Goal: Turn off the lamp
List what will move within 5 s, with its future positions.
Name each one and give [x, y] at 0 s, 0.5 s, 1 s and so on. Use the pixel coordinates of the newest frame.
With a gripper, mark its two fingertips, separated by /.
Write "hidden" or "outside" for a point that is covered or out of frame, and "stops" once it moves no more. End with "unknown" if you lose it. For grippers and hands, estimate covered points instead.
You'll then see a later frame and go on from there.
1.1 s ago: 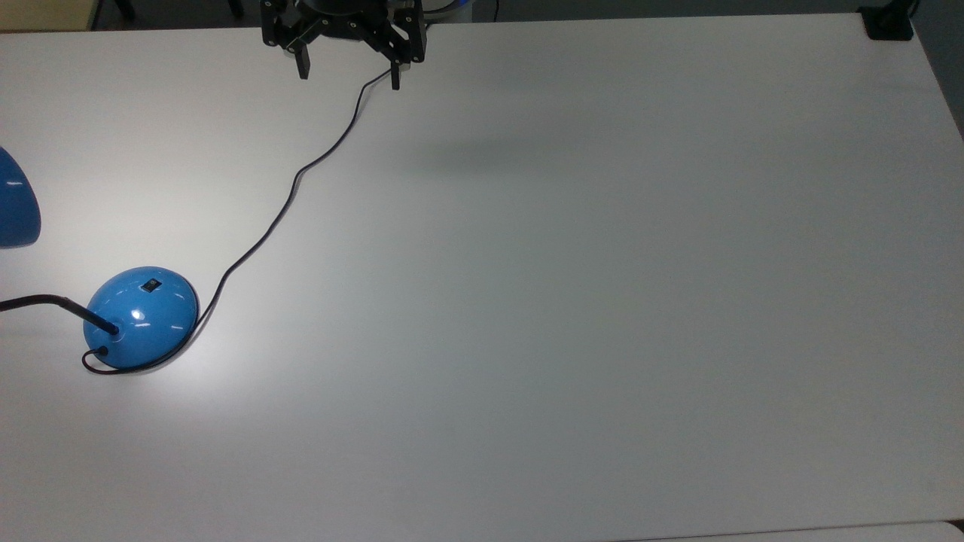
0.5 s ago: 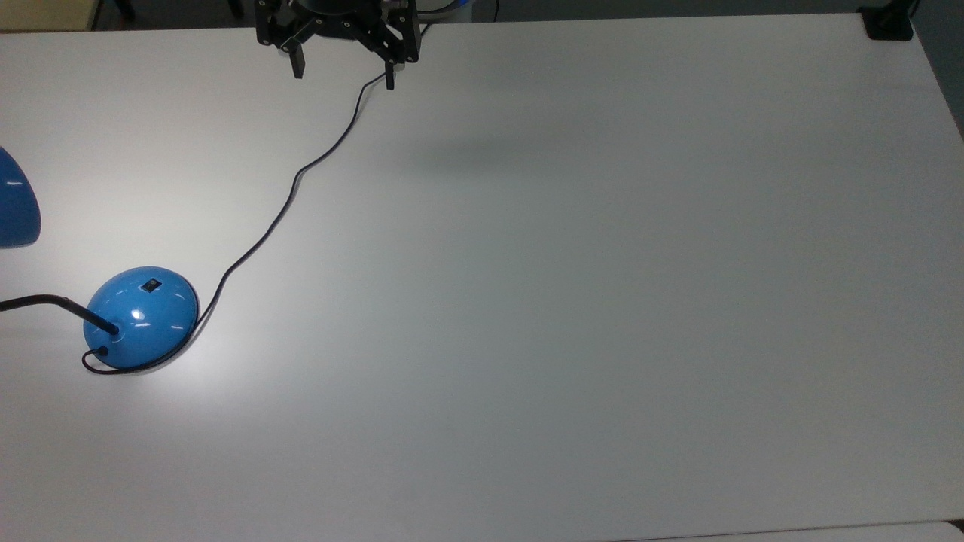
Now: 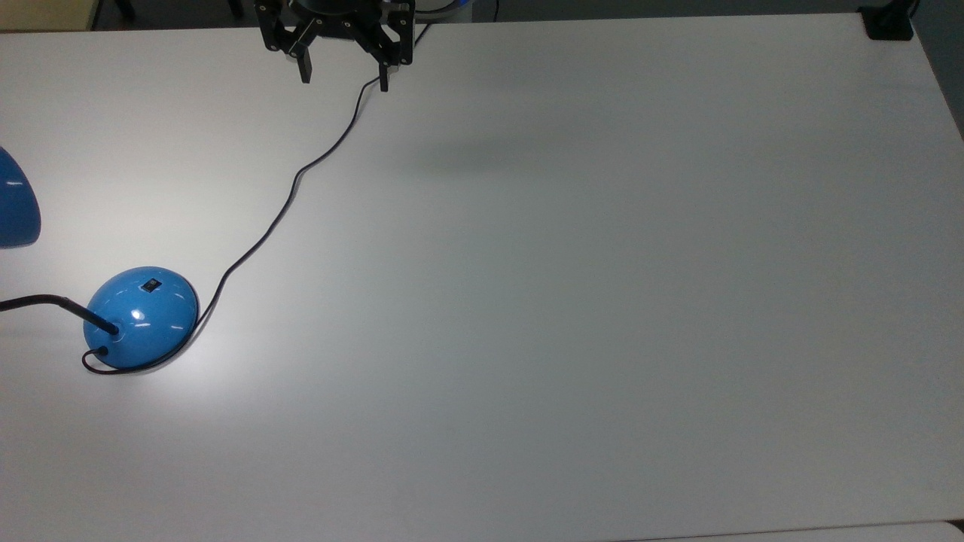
gripper: [307, 77]/[381, 85] [337, 87]/[351, 88] [335, 88]/[336, 89] [245, 123]/[246, 123] [192, 214]/[193, 214] [181, 273]/[181, 273] [167, 282]/[167, 283] [148, 288]/[149, 289] [147, 287]/[147, 288] [148, 288]/[149, 289] [157, 282]/[157, 283]

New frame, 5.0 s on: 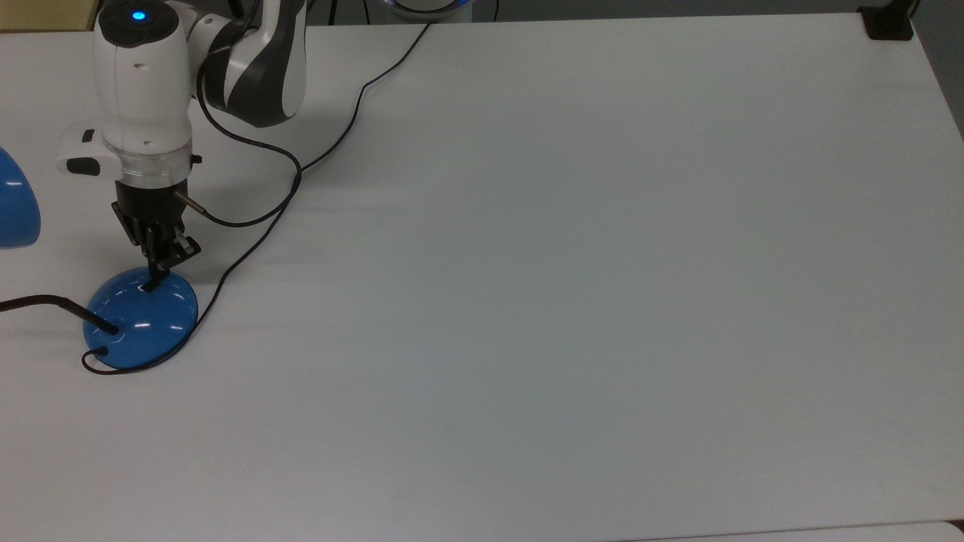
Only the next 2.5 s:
gripper: [158, 282]/[158, 282] [184, 265]/[185, 266] [286, 202]/[286, 203] [375, 115]/[377, 115] [385, 105]/[414, 106] [330, 82]/[413, 89]

